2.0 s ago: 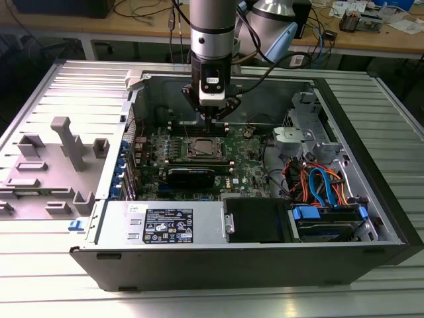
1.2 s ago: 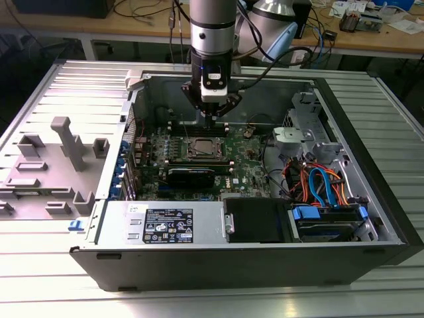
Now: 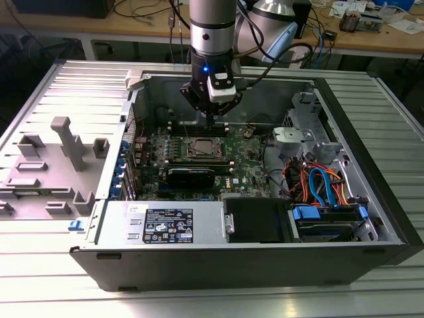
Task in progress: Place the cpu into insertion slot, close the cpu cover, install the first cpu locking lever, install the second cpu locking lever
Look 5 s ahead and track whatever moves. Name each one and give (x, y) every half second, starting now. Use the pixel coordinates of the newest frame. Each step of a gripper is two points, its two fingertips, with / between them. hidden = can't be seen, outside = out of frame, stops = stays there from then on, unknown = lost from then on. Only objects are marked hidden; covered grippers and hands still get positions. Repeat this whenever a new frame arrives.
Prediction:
gripper: (211, 125)/(210, 125) (209, 125)/(209, 125) (205, 125)/(205, 125) (202, 125)/(202, 125) (199, 125)/(199, 125) (196, 125)/(196, 125) (195, 125)/(194, 125) (195, 125)/(194, 125) (195, 125)/(195, 125) (194, 125)/(194, 125) (191, 125)/(191, 125)

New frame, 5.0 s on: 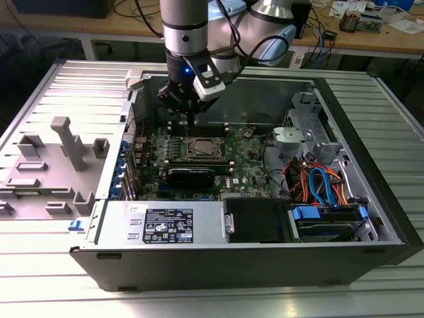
gripper: (191, 125)/(191, 125) (191, 125)/(191, 125) (190, 125)/(190, 125) (187, 125)/(187, 125) (181, 125)/(180, 125) (178, 122)/(177, 122) (178, 120)/(177, 120) stops

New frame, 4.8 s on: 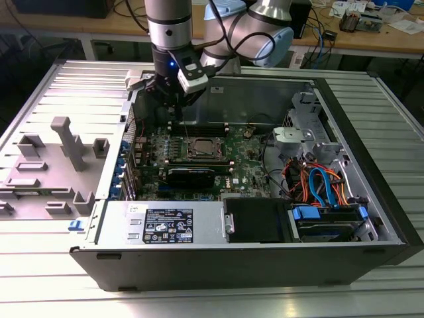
metal cpu locking lever: (185, 127) (186, 126) (186, 126) (187, 126) (188, 126) (189, 126) (196, 129) (201, 131) stops
gripper: (179, 118)/(179, 118) (180, 118)/(180, 118) (181, 118)/(181, 118) (183, 117)/(183, 117) (185, 117)/(184, 117) (186, 117)/(186, 117) stops

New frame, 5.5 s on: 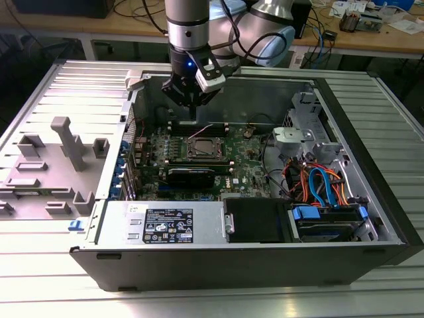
gripper: (193, 118)/(193, 118) (196, 120)/(196, 120) (197, 122)/(197, 122) (198, 124)/(198, 124) (200, 125)/(200, 125) (201, 126)/(201, 126) (203, 127)/(203, 127) (204, 127)/(204, 127) (206, 128)/(206, 128) (207, 129)/(207, 129) (209, 131)/(209, 131)

